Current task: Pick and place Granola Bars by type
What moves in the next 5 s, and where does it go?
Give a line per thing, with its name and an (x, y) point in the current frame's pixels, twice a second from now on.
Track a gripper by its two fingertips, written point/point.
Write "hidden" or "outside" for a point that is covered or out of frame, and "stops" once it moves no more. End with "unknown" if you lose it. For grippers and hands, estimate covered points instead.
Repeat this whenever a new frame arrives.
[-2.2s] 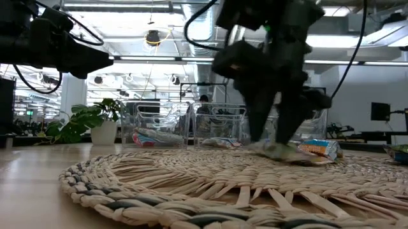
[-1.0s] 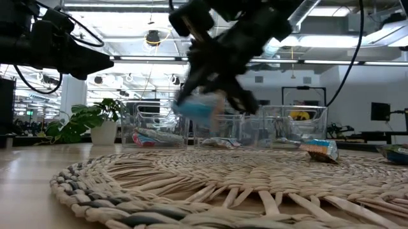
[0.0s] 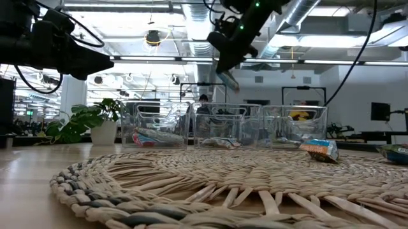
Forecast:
teal granola bar: (228, 80) (221, 123) (219, 134) stops
orange and blue granola bar: (319, 151) (319, 151) (319, 151) (319, 151) (319, 151) (319, 151) (319, 151) (319, 151) (319, 151) (319, 151) (313, 145)
robot's right gripper: (219, 72)/(221, 72) (216, 89)/(220, 88) (215, 91)/(221, 93) (214, 73)/(221, 81) (248, 68)/(265, 76) (297, 88)/(325, 91) (309, 120)/(344, 127) (311, 119)/(346, 126) (337, 107)/(306, 111) (349, 134)/(306, 126) (333, 151)/(300, 142)

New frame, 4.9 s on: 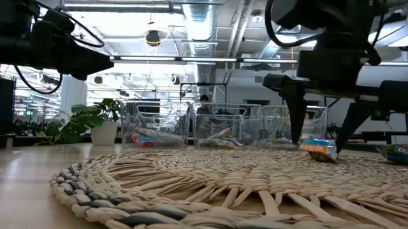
orange and blue granola bar: (319, 151) (287, 122) (260, 97) (242, 79) (224, 60) (216, 85) (214, 106) (215, 132) (215, 138) stops
round woven placemat: (250, 186) (243, 187) (239, 188) stops
robot's right gripper: (334, 152)/(298, 141) (327, 149)/(317, 147) (228, 46)/(227, 49) (197, 2)/(198, 6) (221, 60)/(223, 61) (219, 81)/(221, 82) (217, 98)/(220, 98) (209, 89)/(220, 97) (257, 29)/(250, 48) (356, 28)/(322, 45) outside/(369, 109)

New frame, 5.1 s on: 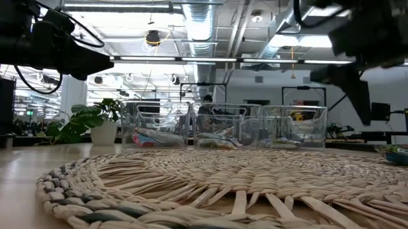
blue granola bar: (395, 153) (395, 153) (387, 151) (379, 149) (326, 101) (240, 41) (227, 57) (261, 85) (274, 112) (279, 128) (283, 141)
round woven placemat: (239, 188) (239, 188) (229, 189) (219, 190) stops
robot's right gripper: outside/(369, 122) outside/(392, 145) outside/(390, 155) (405, 154)/(389, 152) (332, 107)/(326, 109) (235, 27)/(234, 33) (222, 57)/(224, 60) (258, 85)/(262, 84) (268, 101)/(271, 101) (268, 104)/(281, 104) (238, 73)/(250, 85)

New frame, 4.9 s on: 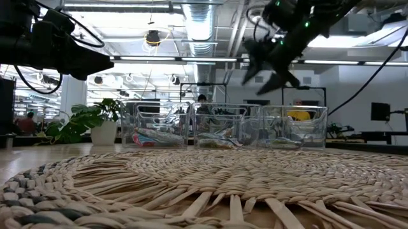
red and white granola bar: hidden hidden hidden hidden hidden hidden hidden (307, 13) (265, 21) (223, 29) (196, 51)
robot's right gripper: (244, 85)/(257, 94) (257, 13)/(258, 45) outside outside outside outside outside outside/(333, 8) outside (227, 19)/(227, 24) (167, 48)/(169, 51)

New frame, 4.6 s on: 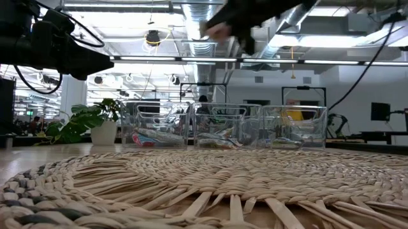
red and white granola bar: (214, 31) (192, 56) (169, 81) (163, 113) (159, 132) stops
robot's right gripper: (210, 28)/(211, 32) (163, 54)/(165, 56) (166, 78)/(168, 80) (165, 77)/(176, 86) (155, 28)/(158, 53) outside outside/(380, 17) outside outside outside outside

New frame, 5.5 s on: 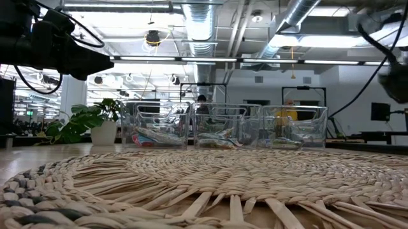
tan granola bar: hidden hidden (277, 3) (262, 10) (236, 37) (217, 75) (215, 116) (219, 133) stops
robot's right gripper: outside (349, 41)/(351, 53) outside outside/(264, 5) (226, 35)/(228, 40) (212, 71)/(215, 75) (212, 85)/(220, 92) (211, 59)/(222, 72) (247, 39)/(251, 56) (310, 32)/(299, 56) (343, 36)/(322, 57)

